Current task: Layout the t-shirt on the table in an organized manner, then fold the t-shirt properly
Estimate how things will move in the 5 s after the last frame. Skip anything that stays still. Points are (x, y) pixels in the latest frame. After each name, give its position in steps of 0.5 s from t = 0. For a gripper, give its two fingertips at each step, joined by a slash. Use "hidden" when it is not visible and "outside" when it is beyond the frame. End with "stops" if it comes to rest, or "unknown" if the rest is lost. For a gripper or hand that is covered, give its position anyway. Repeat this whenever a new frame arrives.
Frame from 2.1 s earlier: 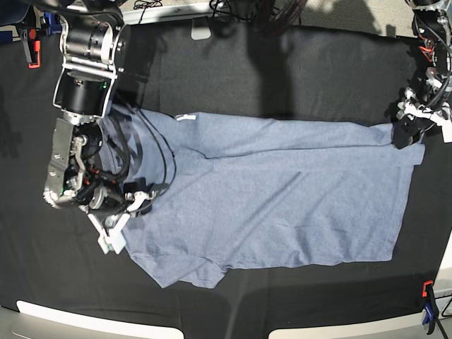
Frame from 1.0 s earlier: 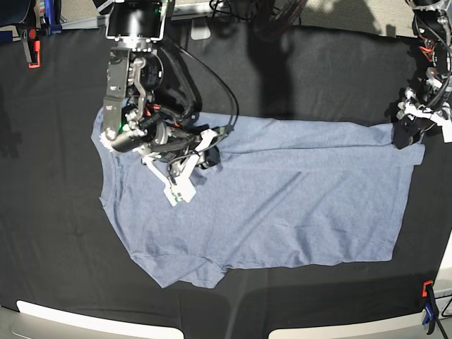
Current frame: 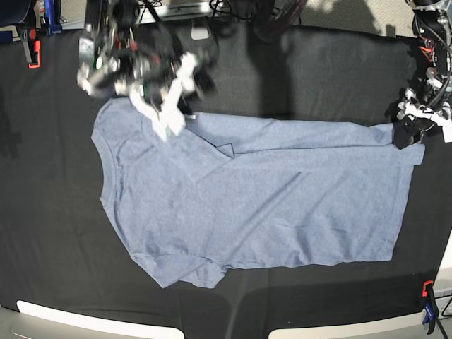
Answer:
robot's left gripper: (403, 141)/(395, 143) (403, 141)/(395, 143) (402, 137)/(394, 139) (402, 136)/(394, 138) (400, 124)/(393, 126) (415, 124)/(407, 128) (435, 132)/(426, 138) (430, 122)/(422, 127) (417, 122)/(411, 126) (416, 129)/(409, 133) (410, 129)/(410, 130)
robot's right gripper: (212, 95)/(200, 102) (158, 101)/(146, 105) (152, 123)/(140, 128) (130, 146)/(117, 151) (134, 149)/(122, 154) (134, 149)/(122, 154) (134, 149)/(122, 154) (134, 146)/(121, 151) stops

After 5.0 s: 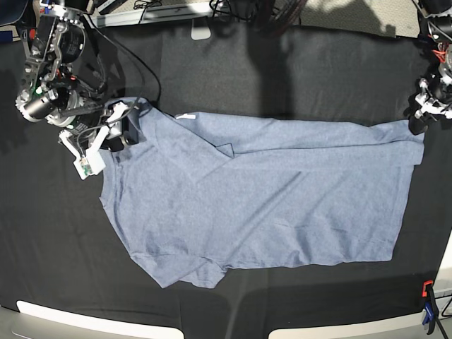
blue t-shirt: (251, 191) (251, 191) (251, 191) (251, 191) (251, 191) (252, 182) (255, 159) (251, 141) stops
robot's left gripper: (410, 129)/(410, 130) (410, 129)/(410, 130) (410, 129)/(410, 129) (410, 129)/(410, 129) (410, 129)/(410, 129) (411, 127)/(410, 128) (435, 102)/(434, 102) (433, 81)/(432, 81) (438, 81)/(427, 81) (440, 95)/(429, 94) (441, 98)/(430, 97)
robot's right gripper: (134, 145)/(121, 149) (134, 142)/(121, 147) (71, 106)/(59, 104) (109, 100)/(94, 97) (138, 117)/(120, 111) (118, 110)/(117, 110) (99, 63)/(98, 63) (90, 45)/(89, 44) (75, 48)/(66, 46) (111, 92)/(101, 93) (182, 81)/(171, 86)

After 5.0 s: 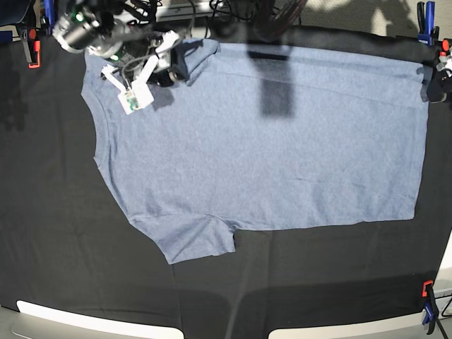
robot's left gripper: (441, 98)/(430, 97) (441, 98)/(430, 97) (446, 106)/(435, 106) outside/(450, 185) (431, 211)/(420, 216) (424, 195)/(414, 202) (398, 202)/(395, 203) (396, 200)/(396, 200) stops
robot's right gripper: (182, 81)/(171, 86) (188, 130)/(178, 133) (183, 149)/(172, 153) (149, 155)/(138, 158) (150, 152)/(131, 157) (153, 154)/(135, 159) (151, 154)/(132, 159) (164, 205)/(138, 211) (159, 245)/(136, 247) (132, 221)/(112, 218) (134, 231)/(114, 228)

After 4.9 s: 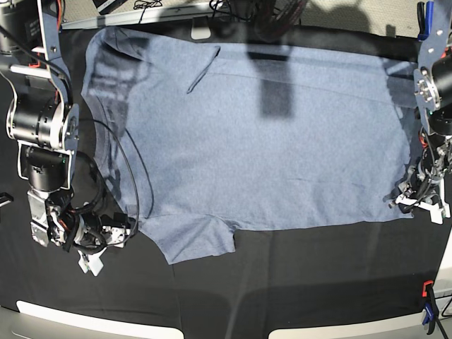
blue t-shirt: (251, 138) (251, 138) (251, 138) (251, 134) (251, 130) (250, 122) (251, 112) (251, 107) stops
robot's left gripper: (396, 199)/(395, 199) (396, 199)/(395, 199) (396, 199)/(395, 200) (388, 215)/(388, 215) (414, 203)/(414, 203) (423, 181)/(423, 181) (439, 176)/(439, 177) (431, 146)/(431, 146) (438, 144)/(428, 147) (441, 161)/(431, 163) (440, 163)/(429, 165)
robot's right gripper: (133, 231)/(113, 227) (149, 222)/(128, 220) (143, 217)/(139, 218) (136, 235)/(135, 235) (124, 215)/(123, 215) (96, 203)/(95, 203) (109, 158)/(107, 158) (101, 145)/(100, 145) (120, 145)/(99, 152) (151, 196)/(130, 201) (168, 189)/(149, 194)

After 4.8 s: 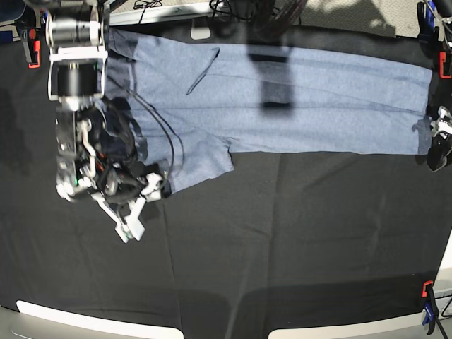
robot's left gripper: (440, 163)/(429, 165) (440, 163)/(429, 165) (440, 162)/(429, 165) (440, 162)/(429, 165) (439, 160)/(428, 162) (439, 160)/(428, 162) (439, 160)/(428, 162) outside/(442, 126) (436, 115)/(428, 120) (421, 112)/(412, 117) (411, 114)/(402, 118)
robot's right gripper: (164, 193)/(145, 198) (185, 183)/(167, 188) (172, 197)/(170, 198) (187, 170)/(185, 171) (215, 122)/(214, 123) (237, 102)/(236, 104) (254, 110)/(242, 122) (188, 161)/(173, 169) (170, 165)/(155, 171) stops

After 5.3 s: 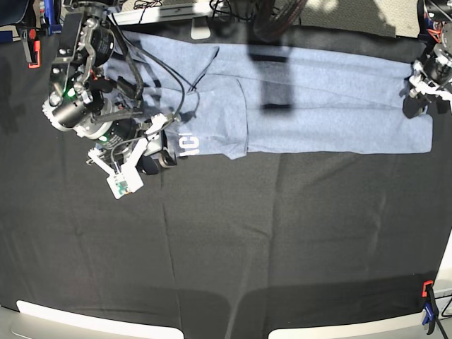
blue t-shirt: (251, 99) (254, 100) (261, 102) (241, 101) (221, 100) (218, 99) stops
robot's left gripper: (405, 112)/(404, 113) (417, 125)/(416, 126) (414, 136)/(413, 136) (348, 133)/(347, 133) (283, 116)/(282, 115) (241, 118)/(229, 107) (297, 152)/(281, 138) (326, 130)/(308, 118) (335, 126)/(320, 119) (295, 129)/(295, 129) (268, 117)/(268, 117)
robot's right gripper: (171, 166)/(155, 172) (171, 172)/(155, 179) (156, 174)/(140, 180) (113, 182)/(97, 185) (100, 183)/(84, 186) (100, 183)/(84, 186) (101, 184)/(86, 187) stops

